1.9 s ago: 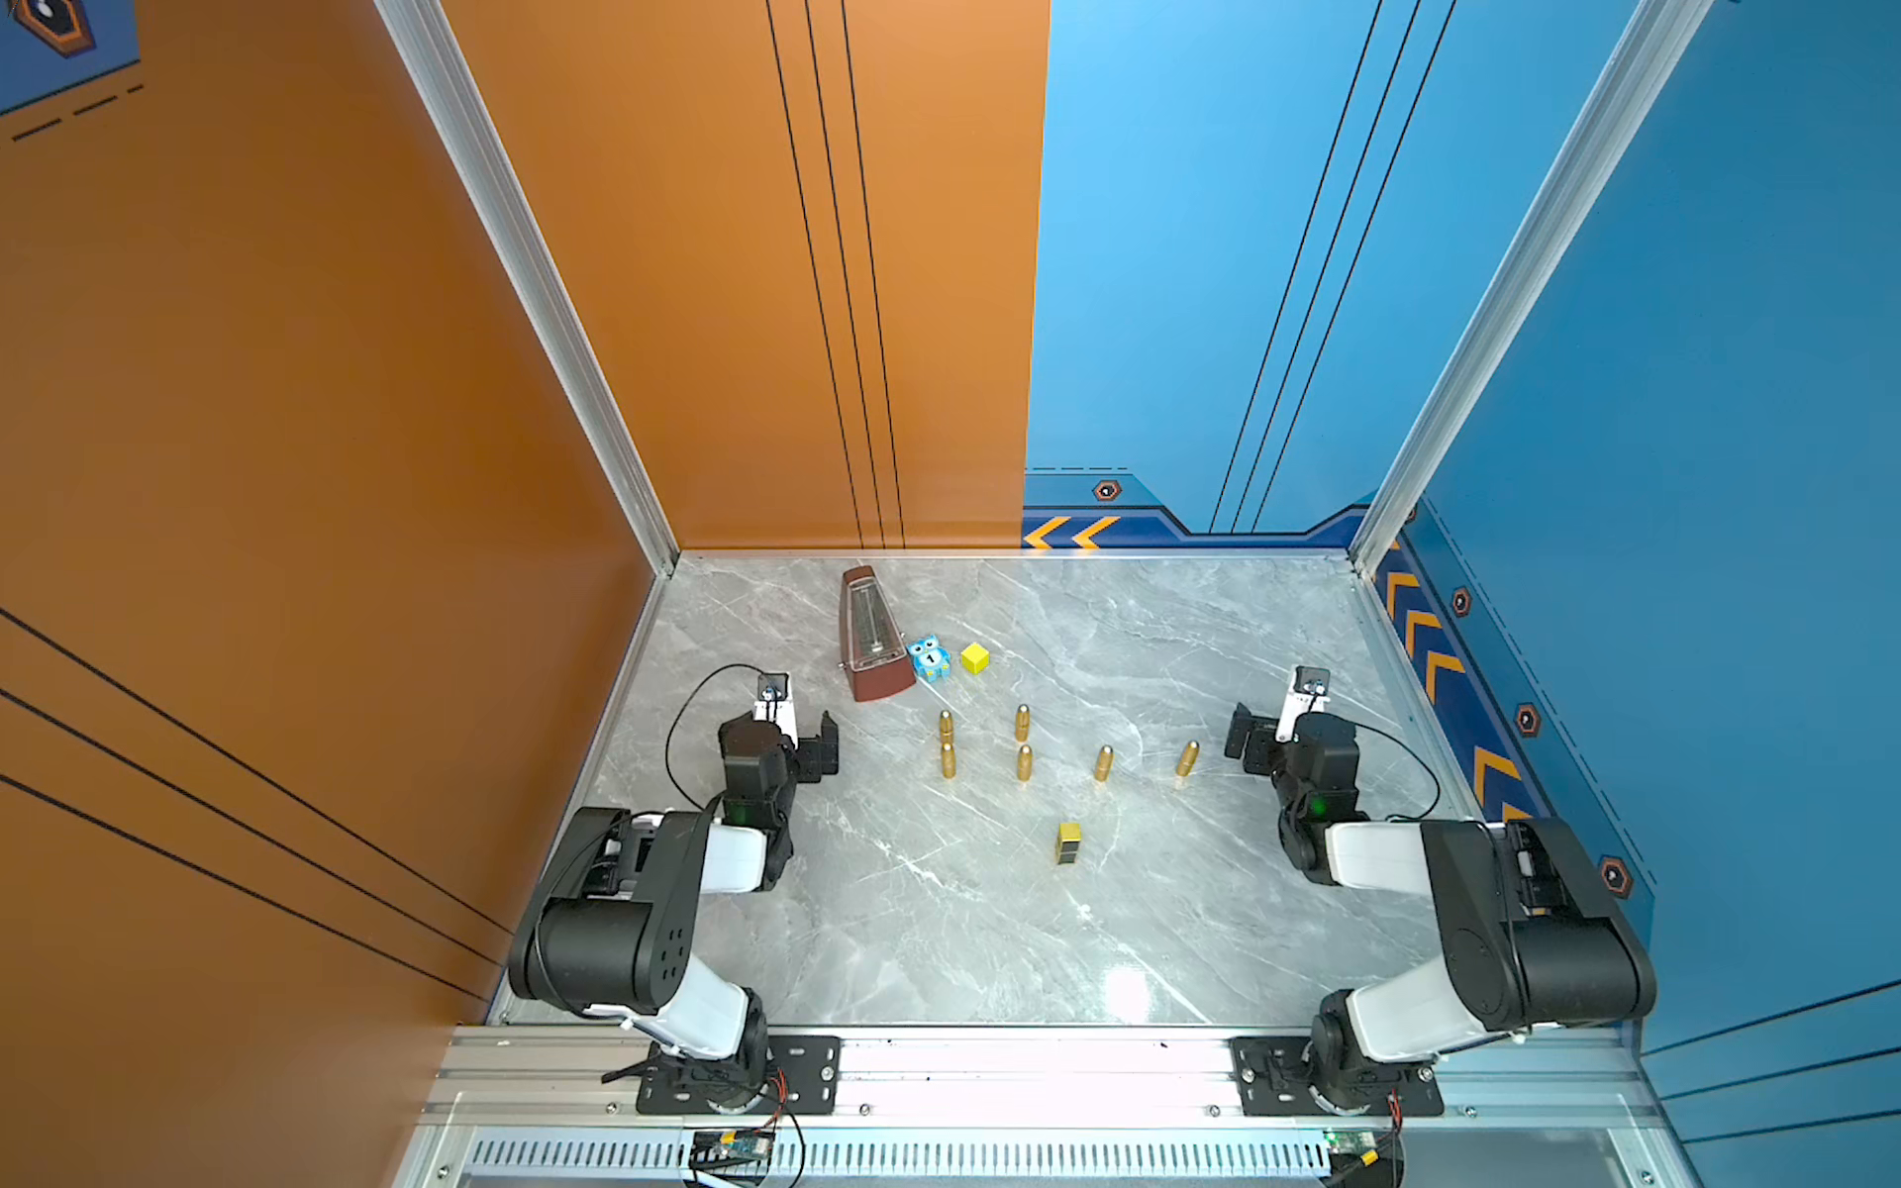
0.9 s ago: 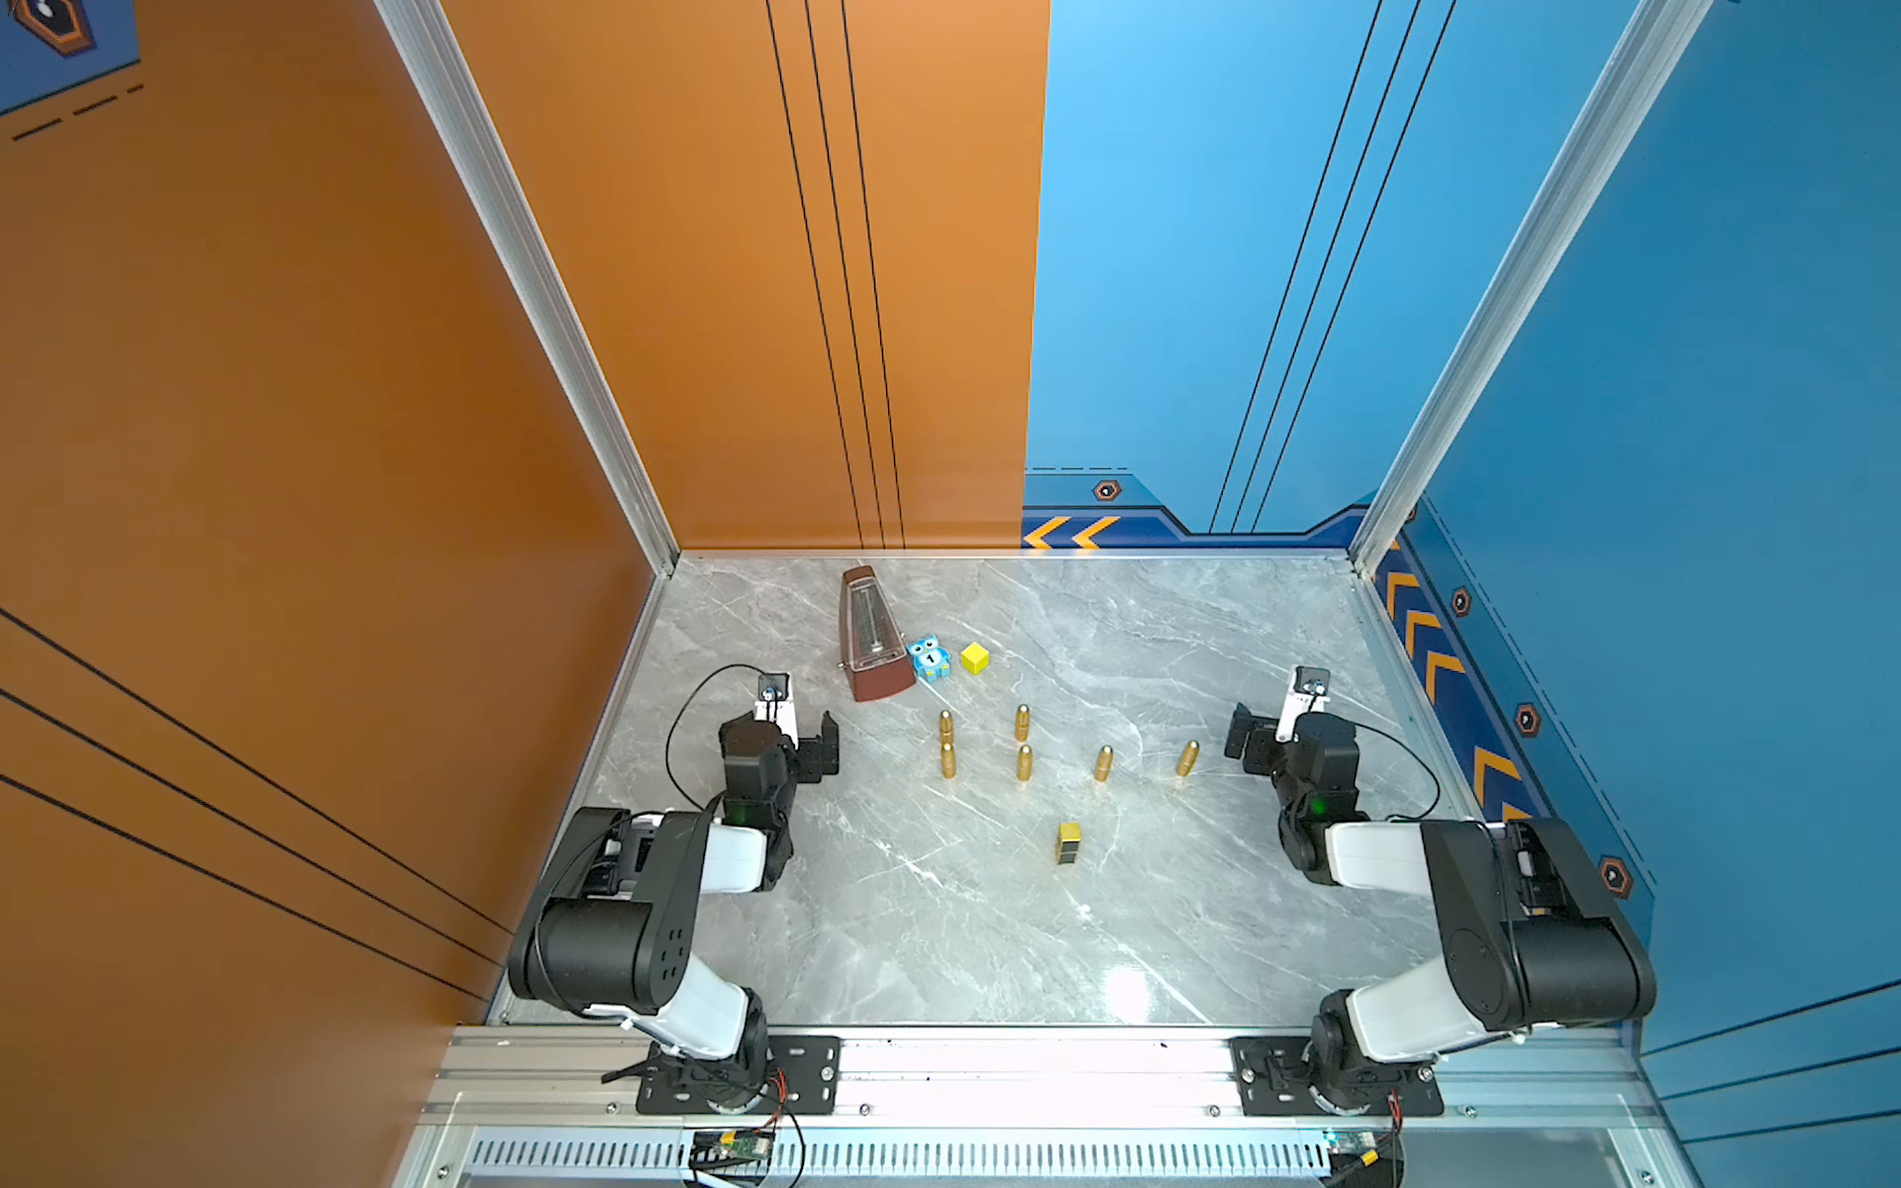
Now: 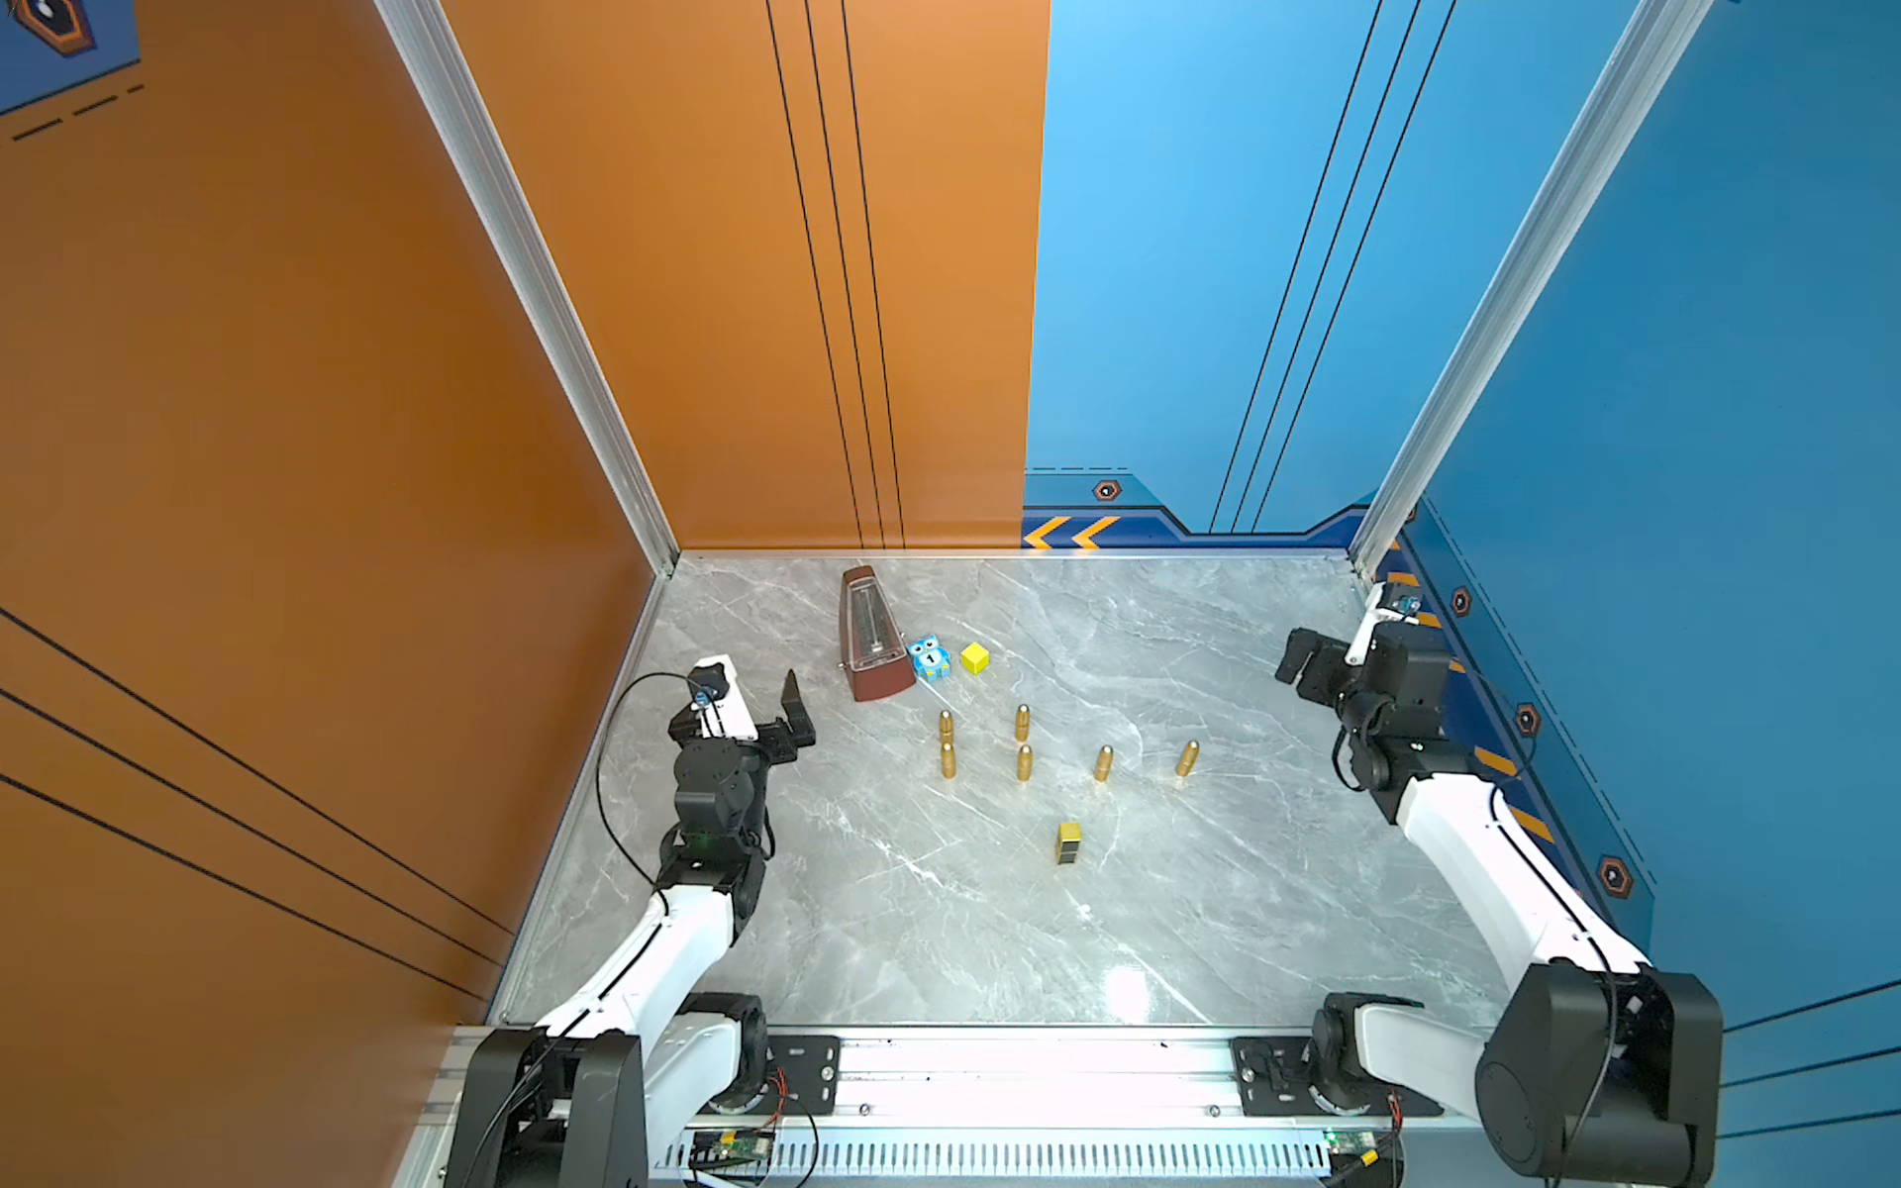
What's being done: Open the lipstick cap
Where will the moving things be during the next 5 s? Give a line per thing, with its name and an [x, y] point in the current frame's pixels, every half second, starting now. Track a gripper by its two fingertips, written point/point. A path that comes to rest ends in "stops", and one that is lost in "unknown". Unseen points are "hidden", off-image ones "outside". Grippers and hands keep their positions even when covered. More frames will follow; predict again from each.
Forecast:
gold lipstick cap: [1191, 751] [1191, 751] [1191, 751] [1191, 751] hidden hidden hidden hidden [1135, 790] stops
gold lipstick body: [1185, 763] [1185, 763] [1185, 763] [1185, 763] [1185, 763] hidden hidden [1159, 754] [1122, 793] stops
robot's left gripper: [713, 688]/[791, 675] [726, 679]/[797, 661] [855, 699]/[932, 704] [977, 719]/[1051, 750] [999, 726]/[1069, 764] [1019, 734]/[1084, 779] [1027, 736]/[1090, 784] [1031, 771]/[1080, 833] [1088, 803]/[1114, 851] [1108, 806]/[1118, 826] [1111, 807]/[1119, 822]
robot's right gripper: [1295, 635]/[1371, 659] [1310, 663]/[1367, 708] [1275, 679]/[1340, 720] [1199, 723]/[1272, 747] [1178, 740]/[1222, 754] [1177, 758]/[1199, 764] [1180, 757]/[1194, 761] [1158, 750]/[1171, 753] [1114, 794]/[1125, 796] stops

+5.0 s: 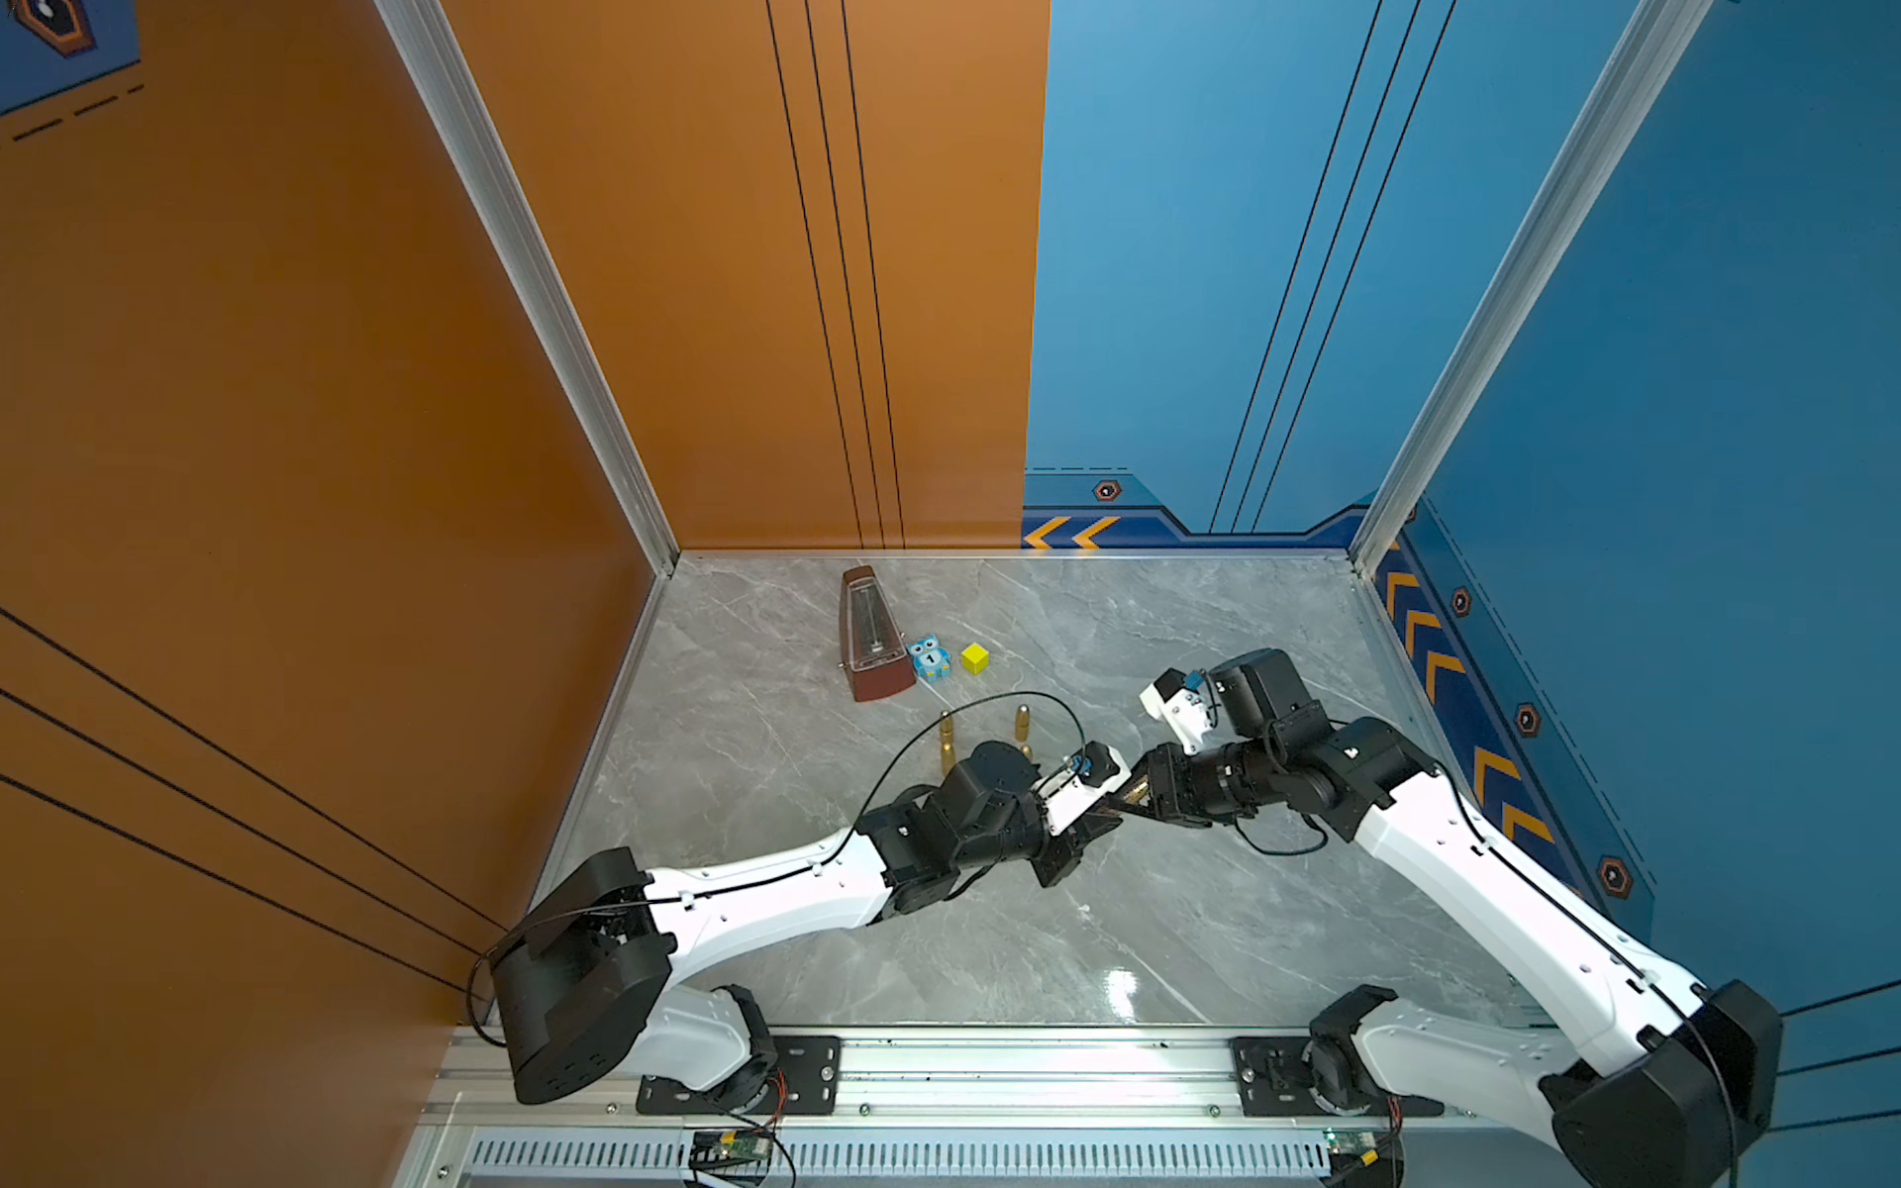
gold lipstick cap: [1135, 793] [1135, 789] [1135, 785] [1164, 766] hidden hidden hidden hidden hidden hidden hidden
gold lipstick body: [1117, 802] [1117, 801] [1117, 799] [1096, 820] [1083, 817] [1076, 803] [1075, 799] [1078, 796] [1078, 797] [1080, 807] [1090, 814]
robot's left gripper: [1111, 807]/[1119, 822] [1107, 806]/[1115, 820] [1108, 802]/[1117, 817] [1080, 830]/[1089, 844] [1066, 827]/[1076, 841] [1059, 812]/[1069, 825] [1059, 812]/[1070, 824] [1062, 807]/[1072, 820] [1062, 807]/[1072, 819] [1063, 814]/[1073, 827] [1082, 823]/[1092, 837]
robot's right gripper: [1109, 800]/[1126, 804] [1118, 788]/[1129, 790] [1124, 782]/[1133, 784] [1157, 761]/[1166, 764] [1208, 816]/[1221, 819] [1196, 808]/[1209, 811] [1189, 805]/[1204, 808] [1177, 802]/[1216, 811] [1189, 791]/[1238, 801] [1115, 828]/[1155, 837] [1082, 815]/[1108, 822]

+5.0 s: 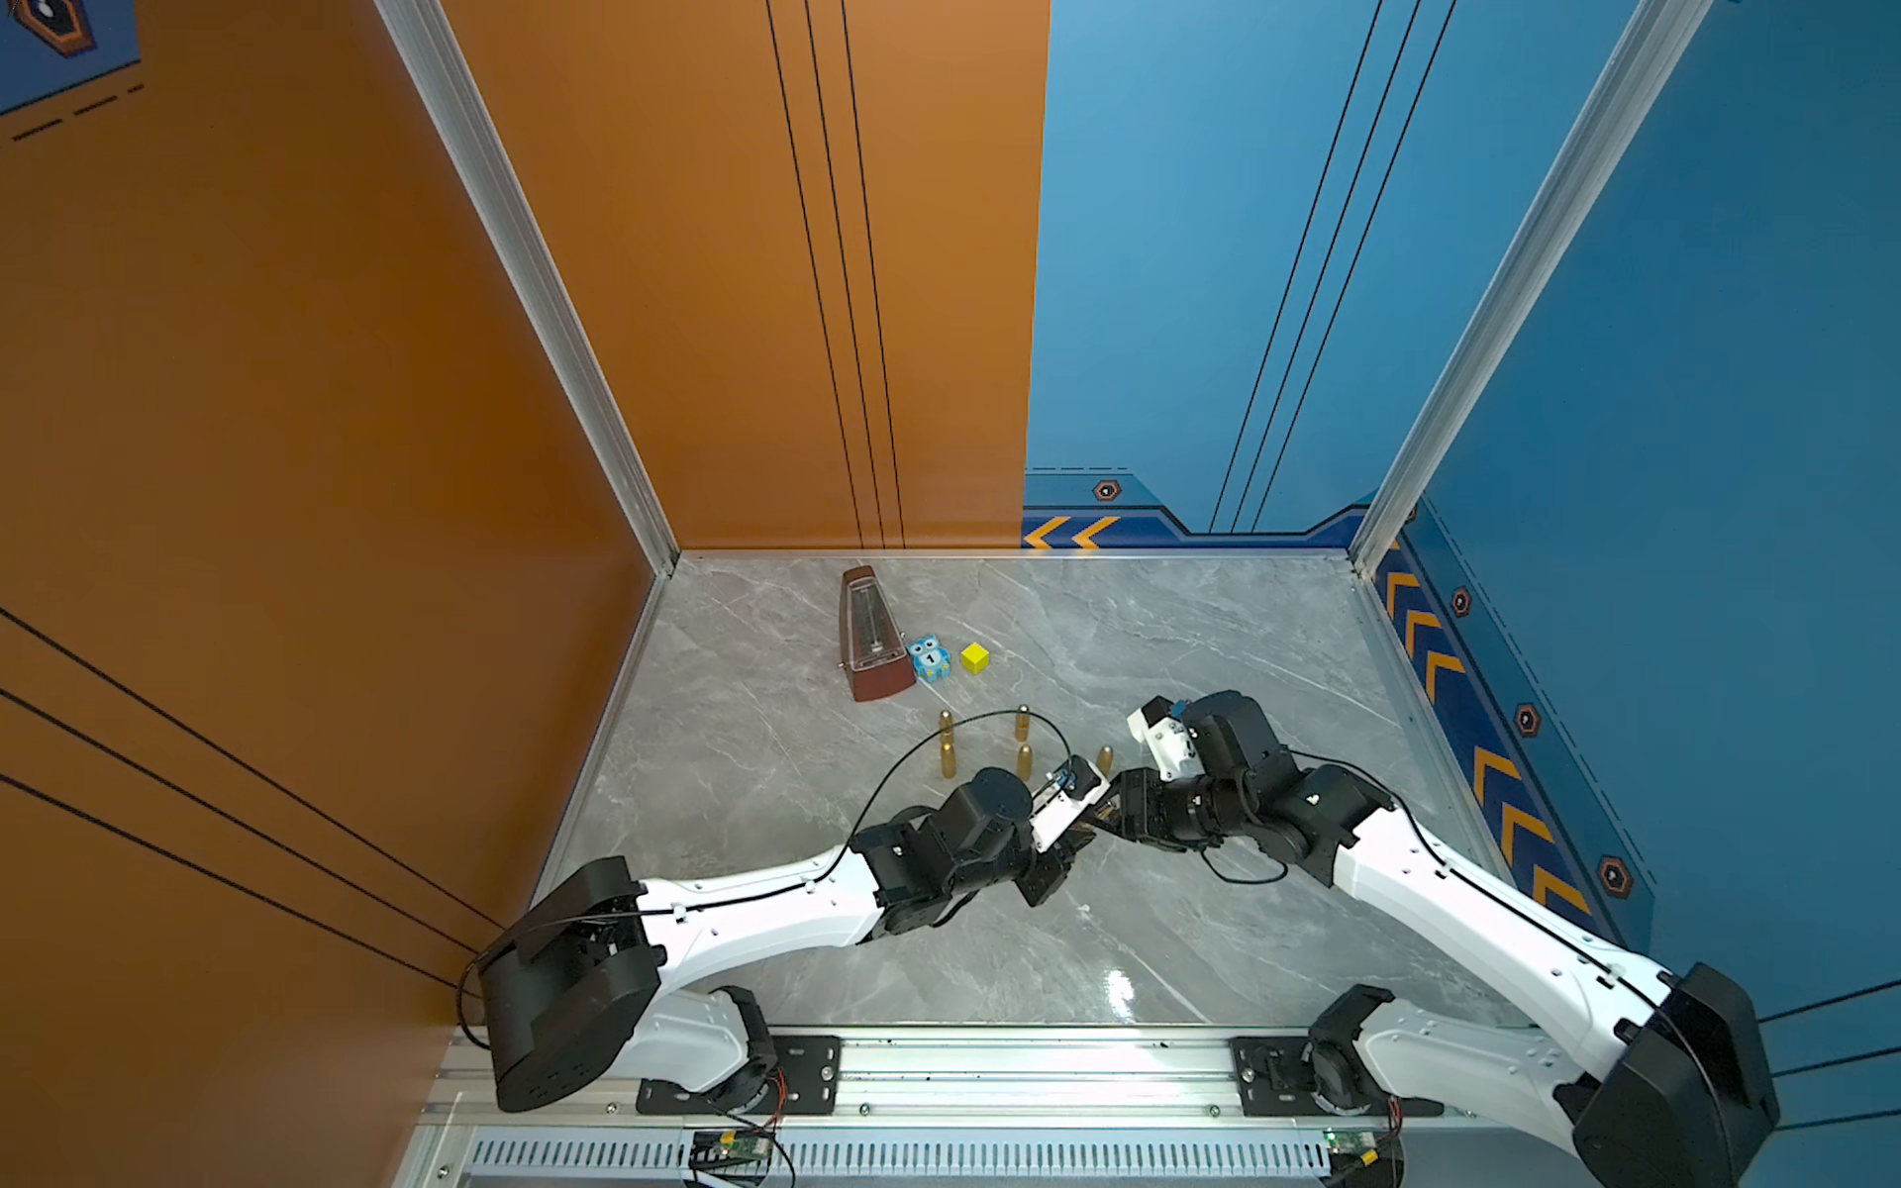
gold lipstick body: [1090, 814] [1090, 814] [1097, 812] [1141, 799] hidden hidden hidden hidden [1167, 802] stops
robot's left gripper: [1082, 823]/[1091, 837] [1084, 826]/[1093, 839] [1078, 814]/[1096, 839] [1047, 779]/[1105, 840] [1037, 778]/[1099, 831] [1041, 777]/[1104, 831] [1043, 777]/[1104, 830] [1042, 777]/[1104, 830] [1023, 768]/[1086, 818] [995, 771]/[1059, 818] [995, 774]/[1057, 820]
robot's right gripper: [1082, 815]/[1108, 822] [1080, 818]/[1091, 821] [1082, 810]/[1093, 813] [1147, 784]/[1161, 785] [1162, 803]/[1176, 804] [1158, 793]/[1172, 794] [1160, 799]/[1173, 799] [1152, 802]/[1177, 802] [1143, 779]/[1187, 779] [1094, 760]/[1141, 758] [1088, 764]/[1117, 763]

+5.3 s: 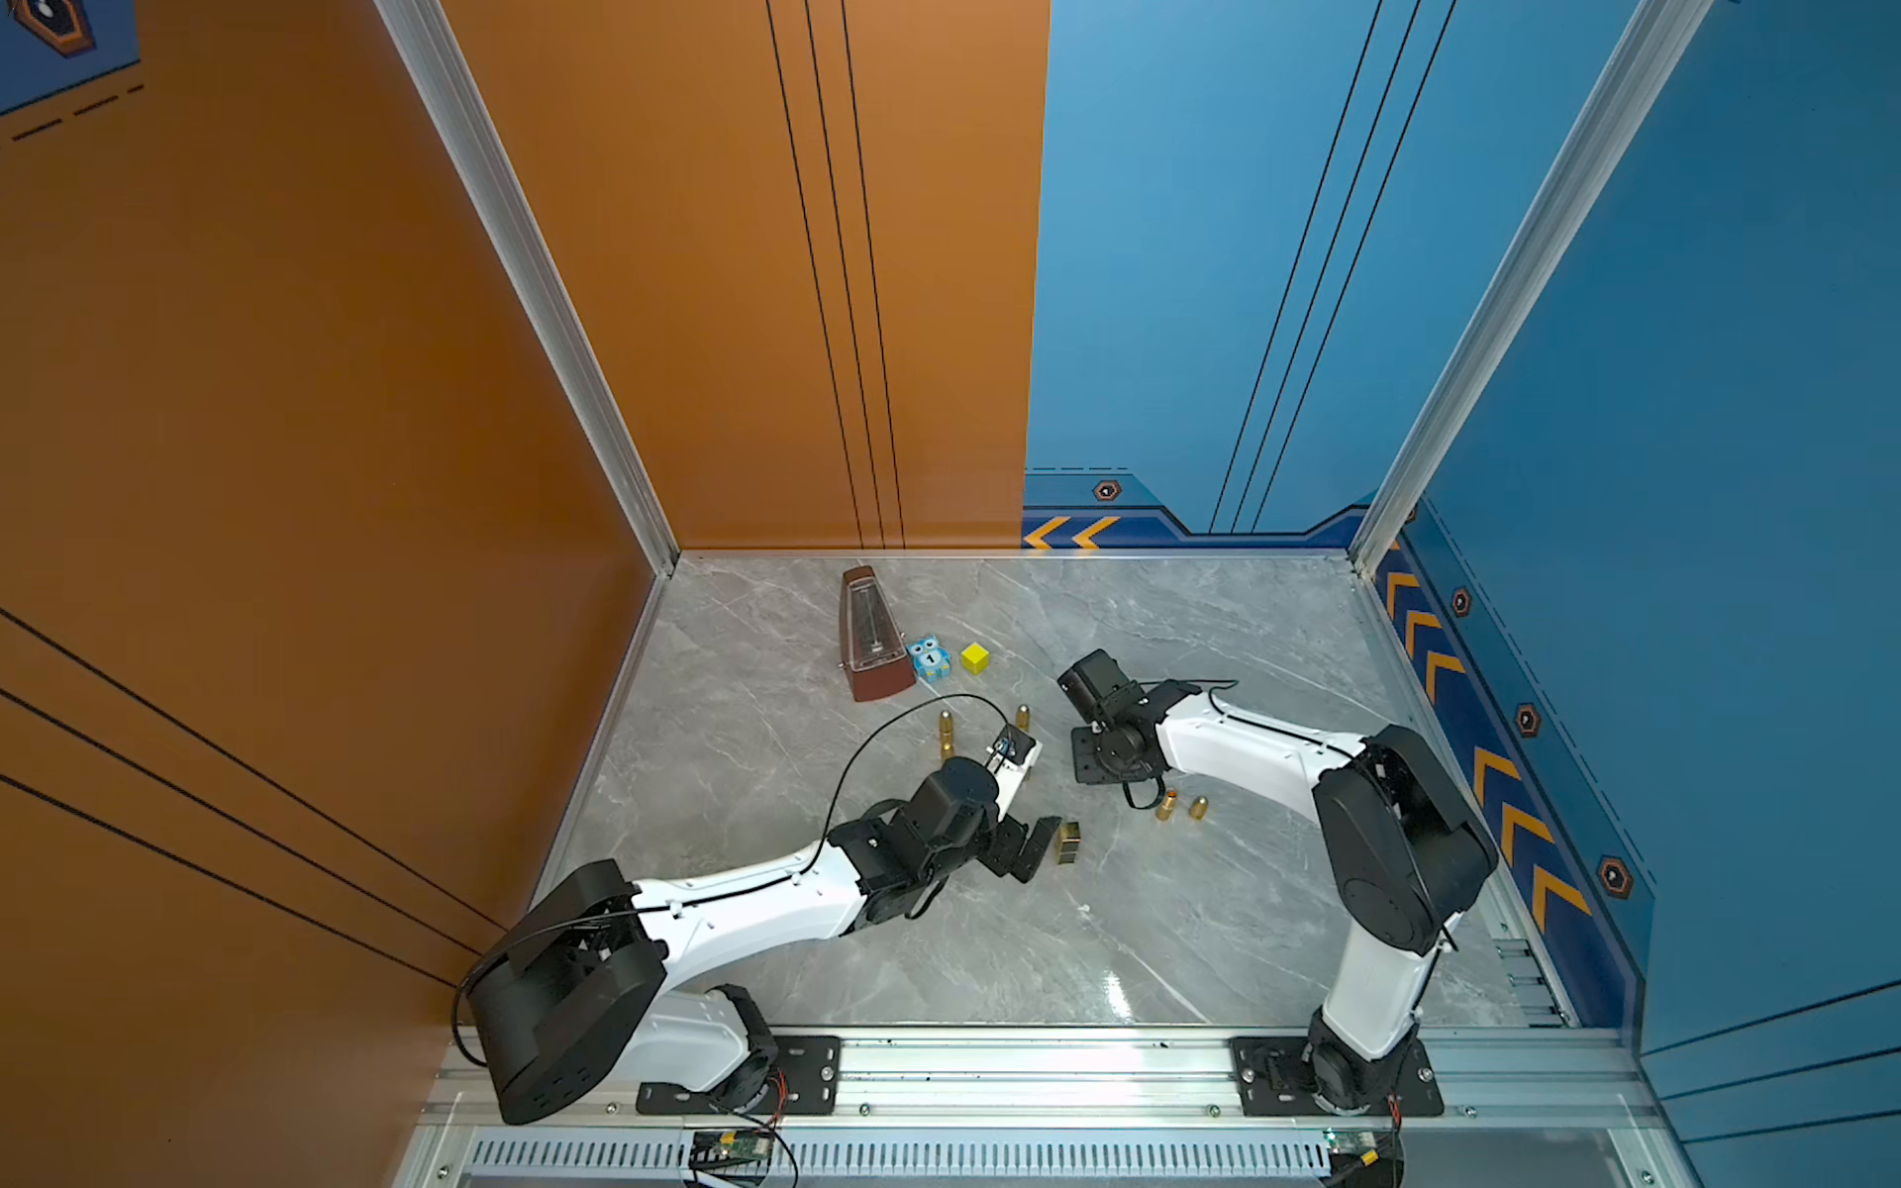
robot's left gripper: [995, 775]/[1056, 821] [995, 776]/[1056, 822] [1005, 776]/[1062, 830] [1056, 799]/[1101, 860] [1083, 811]/[1108, 848] [1099, 831]/[1108, 845] [1092, 826]/[1101, 839] [1085, 825]/[1094, 839] [1083, 823]/[1092, 836] [1073, 829]/[1082, 842] [1062, 818]/[1072, 830]
robot's right gripper: [1092, 764]/[1114, 762] [1098, 762]/[1112, 760] [1109, 763]/[1122, 762] [1106, 803]/[1118, 803] [1100, 825]/[1111, 825] [1094, 821]/[1105, 822] [1091, 811]/[1112, 812] [1089, 803]/[1107, 805] [1090, 800]/[1100, 800] [1111, 777]/[1121, 778] [1158, 752]/[1170, 755]

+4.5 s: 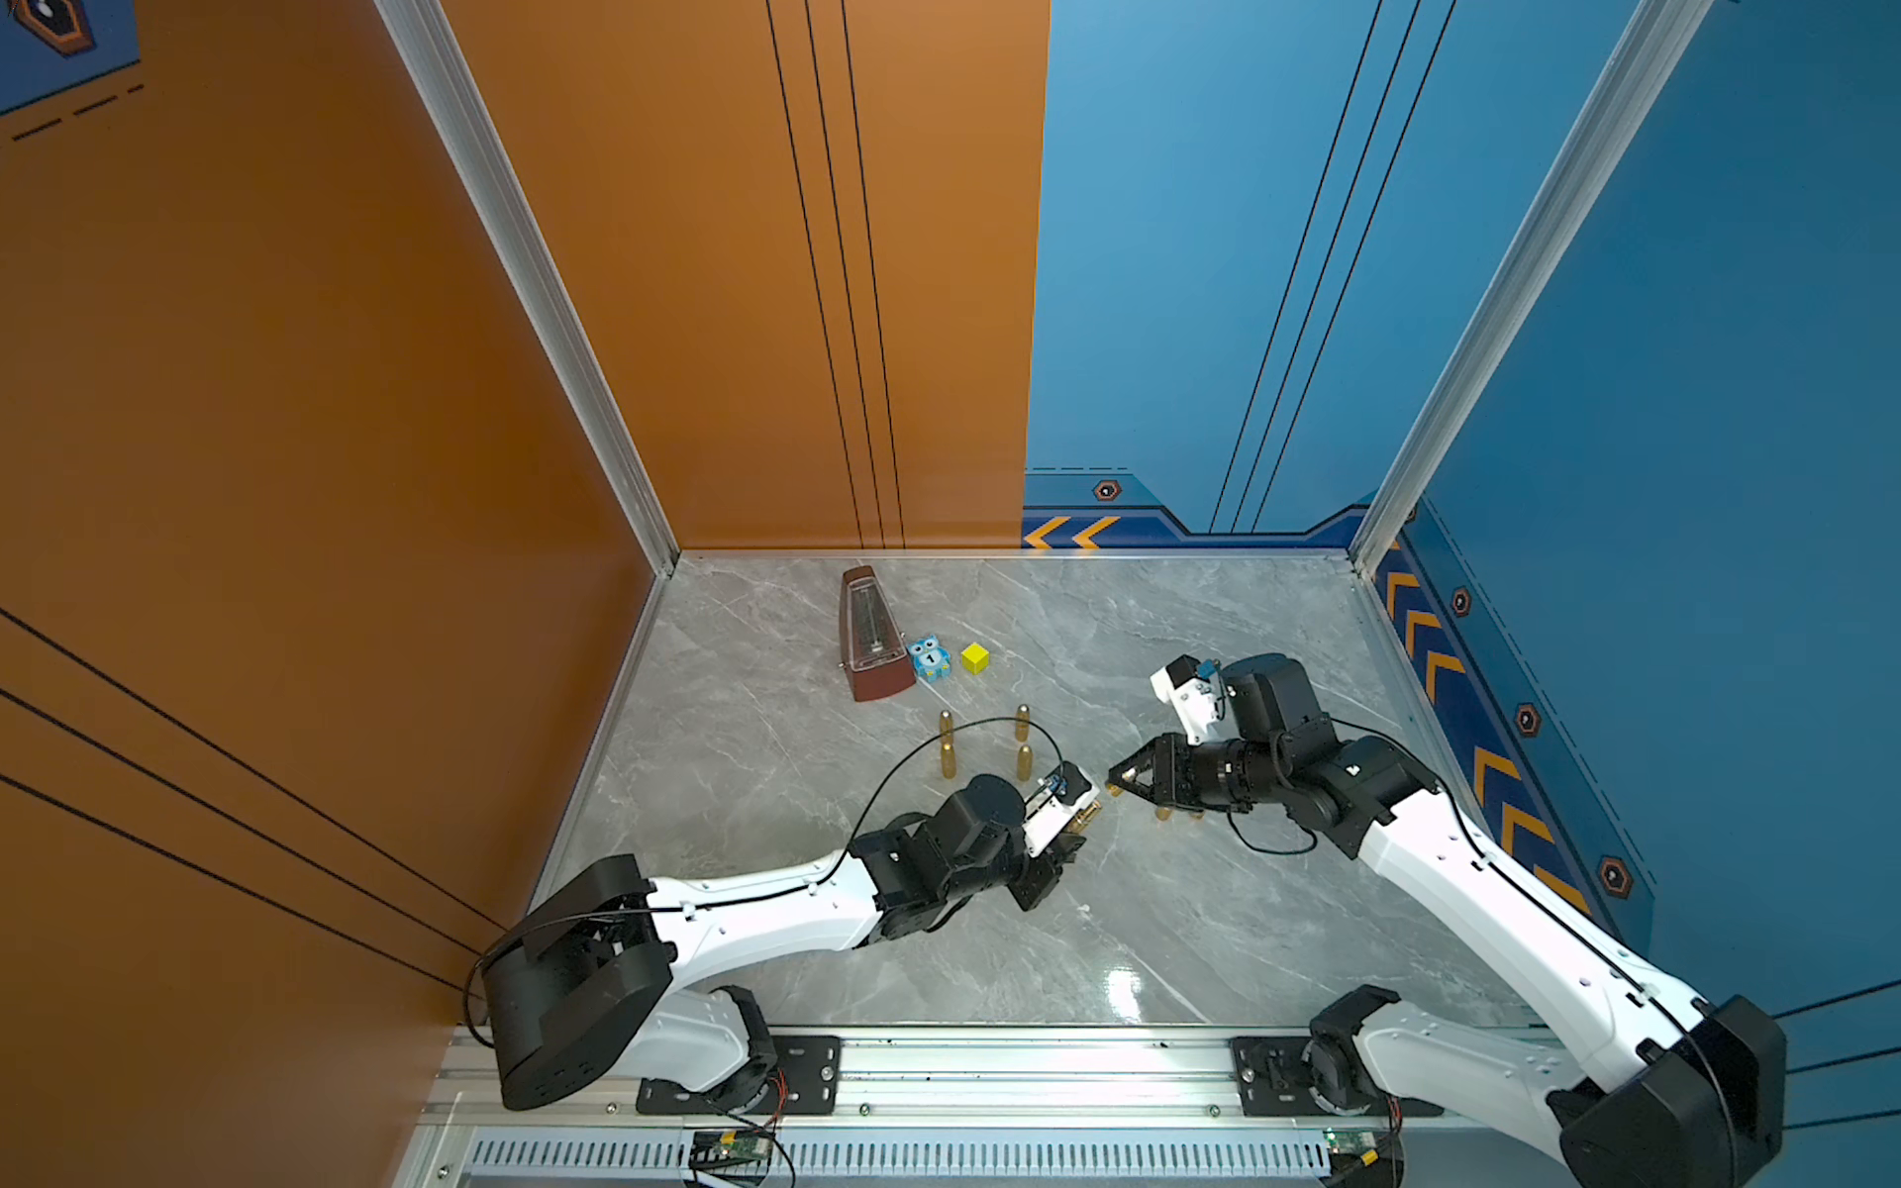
gold lipstick body: [1084, 814] [1078, 801] [1072, 789] stops
robot's left gripper: [1073, 829]/[1082, 842] [1062, 818]/[1072, 830] [1058, 794]/[1068, 805] [1056, 788]/[1066, 799] [1056, 787]/[1067, 797] [1056, 787]/[1067, 797] [1057, 784]/[1068, 795] [1058, 780]/[1068, 791] [1063, 785]/[1072, 796] [1077, 791]/[1086, 802] [1085, 792]/[1094, 804]
robot's right gripper: [1111, 777]/[1121, 778] [1158, 752]/[1170, 755] [1180, 754]/[1193, 756] [1180, 751]/[1192, 753] [1175, 748]/[1196, 751] [1172, 747]/[1200, 752] [1171, 745]/[1202, 751] [1174, 725]/[1219, 734] [1146, 742]/[1187, 751] [1084, 782]/[1112, 786] [1074, 779]/[1092, 783]

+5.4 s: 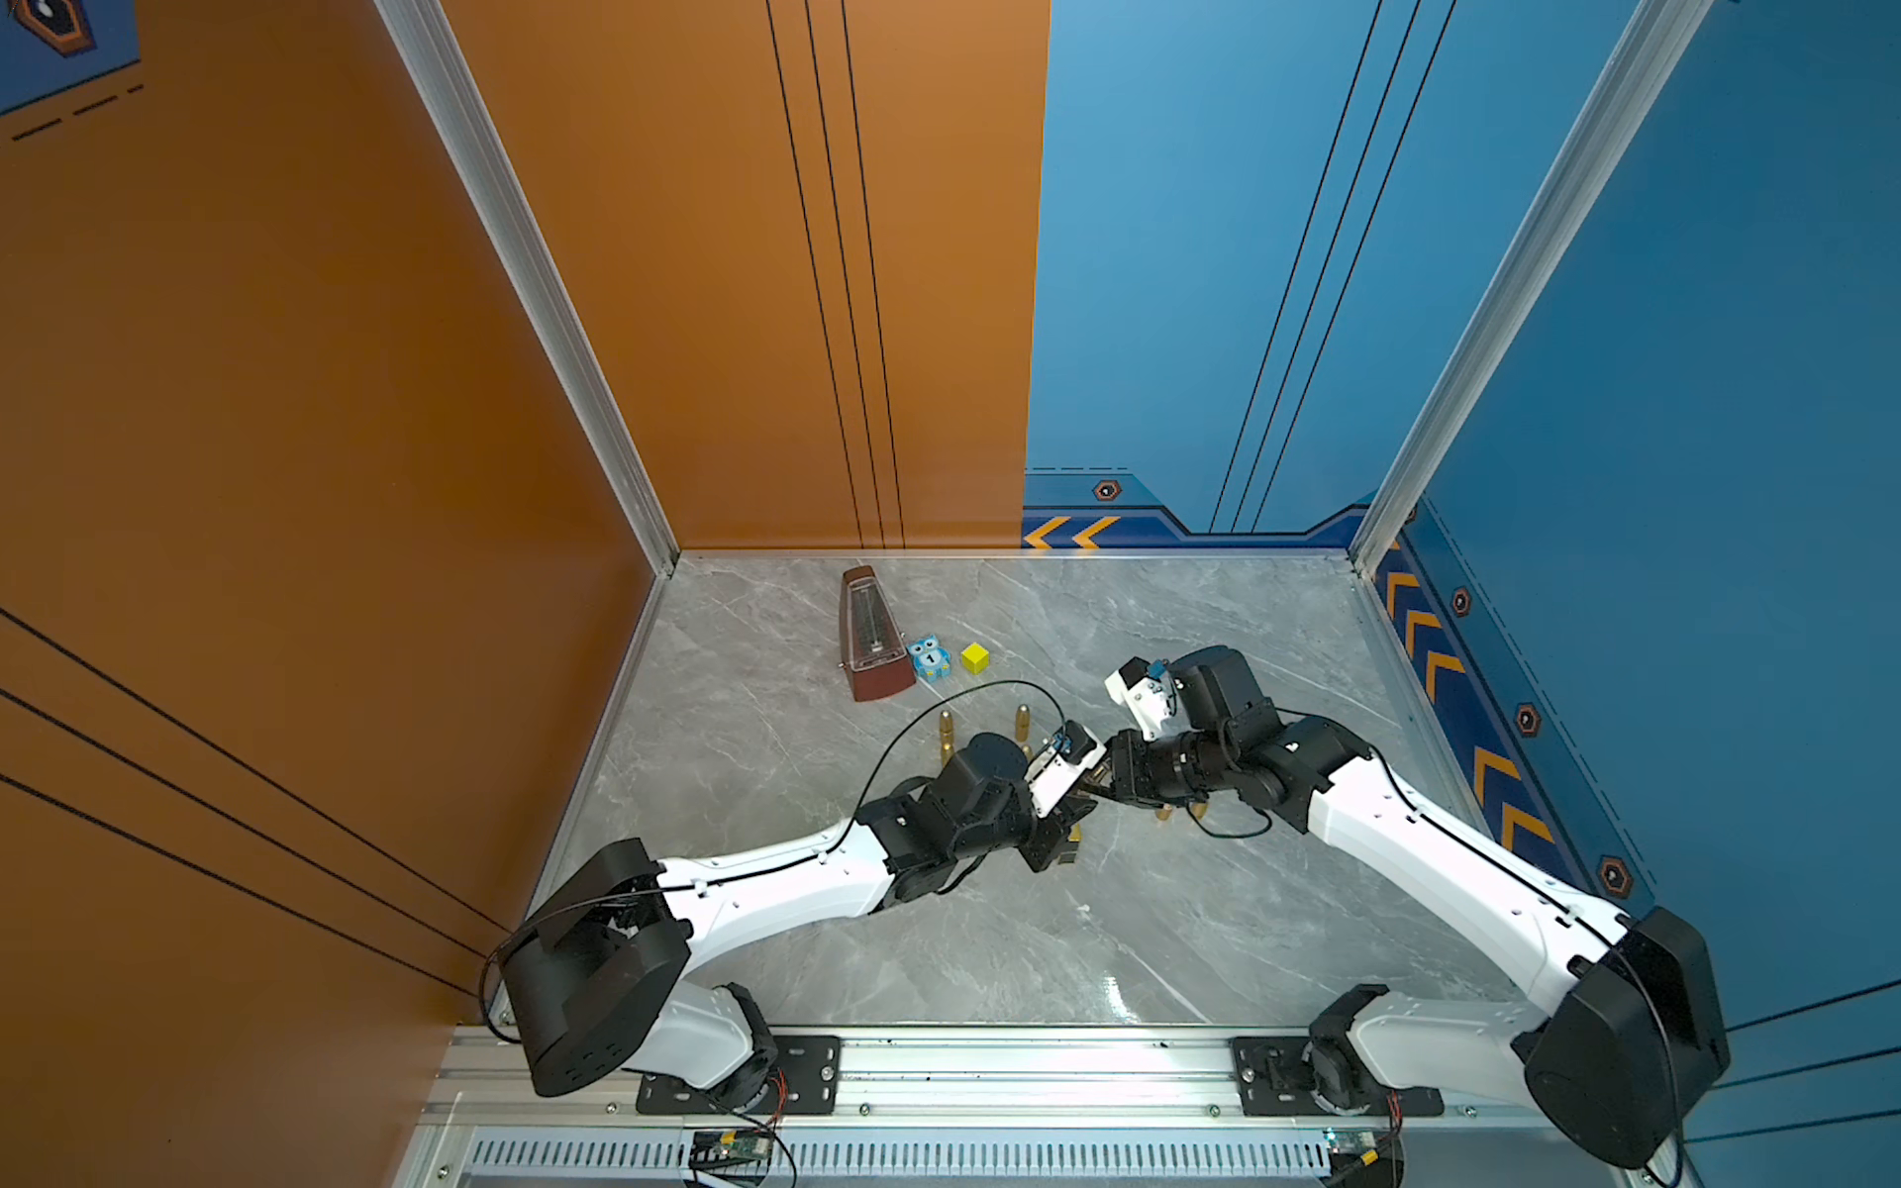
gold lipstick body: [1084, 781] [1099, 776] hidden hidden hidden hidden hidden hidden hidden [1158, 745] [1158, 745]
robot's left gripper: [1084, 793]/[1094, 805] [1076, 778]/[1099, 806] [1046, 749]/[1103, 806] [1043, 746]/[1103, 796] [1046, 749]/[1106, 798] [1047, 748]/[1107, 797] [1046, 746]/[1106, 795] [1046, 746]/[1106, 795] [1046, 746]/[1106, 795] [1036, 733]/[1099, 780] [982, 735]/[1047, 777]
robot's right gripper: [1073, 781]/[1083, 783] [1086, 769]/[1096, 771] [1143, 721]/[1157, 723] [1157, 721]/[1172, 721] [1152, 728]/[1165, 728] [1156, 738]/[1169, 738] [1152, 737]/[1166, 737] [1150, 741]/[1168, 742] [1144, 741]/[1172, 742] [1142, 703]/[1181, 706] [1095, 680]/[1138, 681]

